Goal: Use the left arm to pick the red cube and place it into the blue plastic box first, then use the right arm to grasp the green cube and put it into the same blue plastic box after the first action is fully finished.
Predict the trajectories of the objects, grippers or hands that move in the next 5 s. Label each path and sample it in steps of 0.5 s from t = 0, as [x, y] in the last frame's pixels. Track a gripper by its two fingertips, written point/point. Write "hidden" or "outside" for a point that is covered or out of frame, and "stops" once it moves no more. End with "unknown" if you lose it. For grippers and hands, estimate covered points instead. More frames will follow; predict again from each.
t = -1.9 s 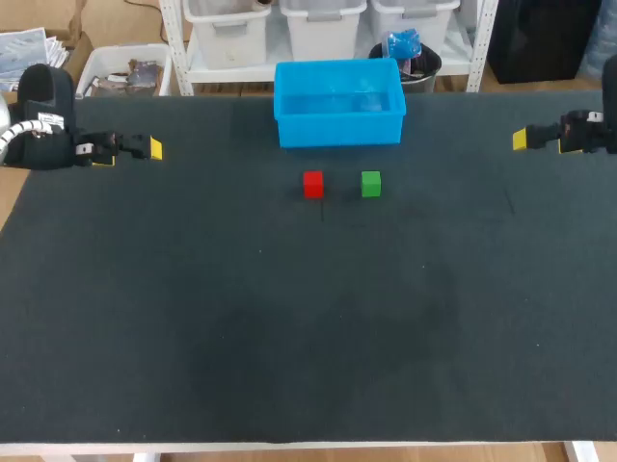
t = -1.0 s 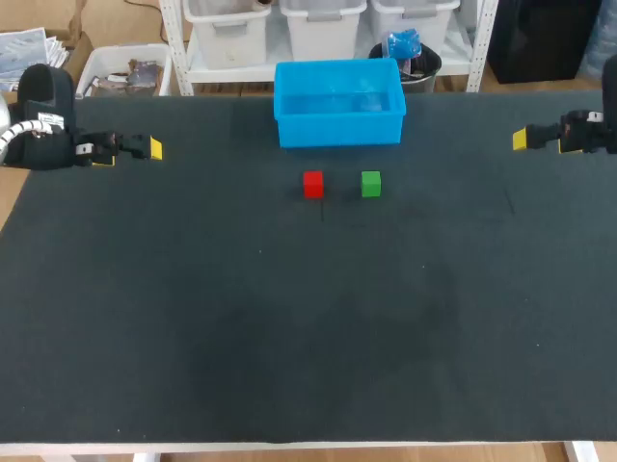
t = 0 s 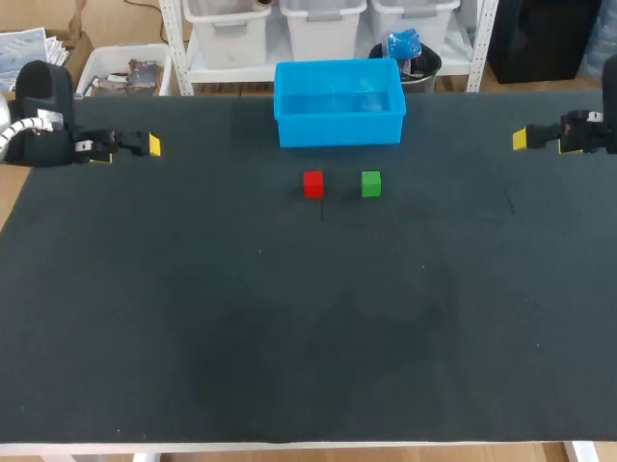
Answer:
left gripper: [158, 147]/[110, 156] [197, 146]/[145, 154] [217, 146]/[161, 153] [222, 148]/[163, 153] [256, 150]/[195, 156] [292, 151]/[229, 154] [320, 154]/[258, 155] [336, 159]/[276, 160] [337, 162]/[278, 164] [341, 173]/[283, 176] [341, 179]/[284, 182]

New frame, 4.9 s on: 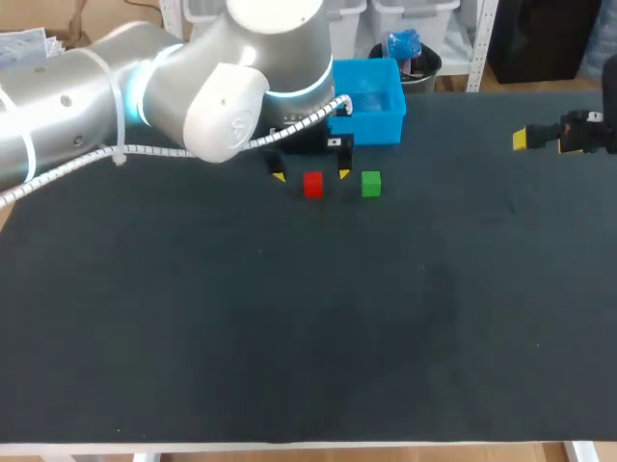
red cube: [313, 185] [313, 185] [313, 185] [313, 185] [312, 181] [308, 170] [304, 160] [292, 132] [284, 112] [271, 100] [271, 100]
left gripper: [341, 178]/[284, 181] [340, 182]/[284, 185] [338, 186]/[283, 189] [334, 190]/[284, 193] [328, 188]/[288, 190] [322, 178]/[290, 179] [316, 168]/[292, 169] [304, 141]/[282, 142] [296, 122]/[275, 121] [281, 111]/[261, 106] [280, 106]/[261, 104]

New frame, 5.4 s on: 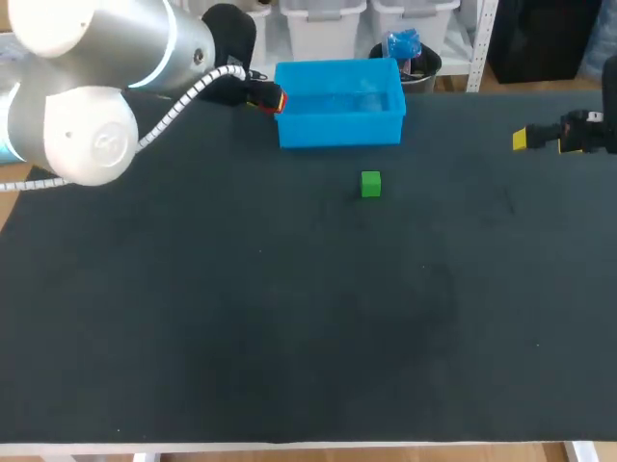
red cube: [274, 101] [287, 96] [301, 91] [312, 88] [314, 97] [316, 106] [311, 115] stops
left gripper: [282, 104]/[264, 104] [296, 99]/[278, 99] [309, 95]/[291, 95] [320, 92]/[302, 92] [322, 97]/[301, 96] [324, 102]/[300, 99] [334, 98]/[293, 91] [334, 87]/[283, 78] [297, 90]/[243, 82] [233, 123]/[181, 114] [173, 168]/[126, 157]

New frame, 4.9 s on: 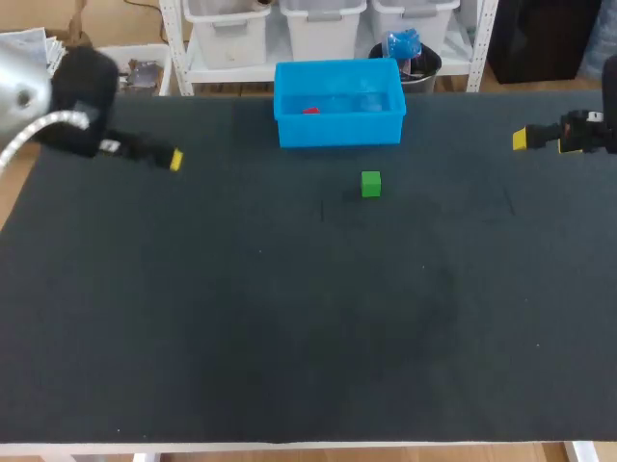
left gripper: [179, 163]/[132, 154] [147, 192]/[100, 170] stops
right gripper: [514, 142]/[560, 147] [514, 142]/[560, 147] [511, 139]/[558, 143] [474, 136]/[527, 136] [416, 143]/[474, 140] [401, 151]/[458, 148] [400, 154]/[459, 151] [380, 155]/[440, 153] [369, 163]/[428, 162] [361, 172]/[417, 171] [353, 182]/[407, 181]

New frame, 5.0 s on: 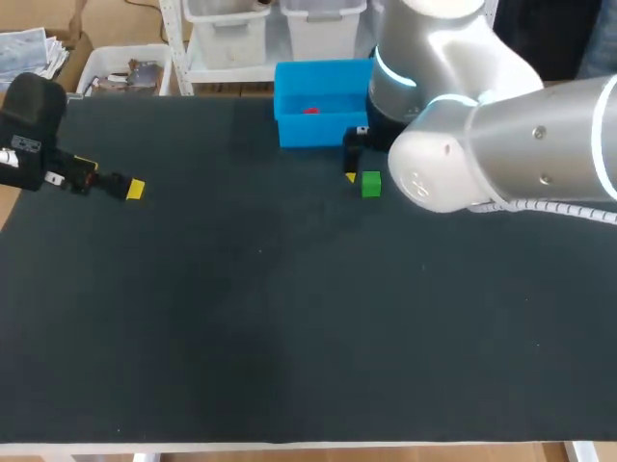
green cube: [371, 184] [371, 184] [373, 184] [372, 172] [374, 139] [375, 120] [375, 115] [380, 105] [381, 88] [372, 81] [359, 80]
right gripper: [353, 182]/[407, 181] [349, 188]/[401, 187] [360, 189]/[386, 189] [360, 177]/[382, 177] [362, 143]/[386, 140] [362, 124]/[388, 120] [362, 118]/[388, 115] [368, 107]/[392, 105] [370, 92]/[393, 90] [362, 84]/[384, 82] [350, 82]/[371, 80]

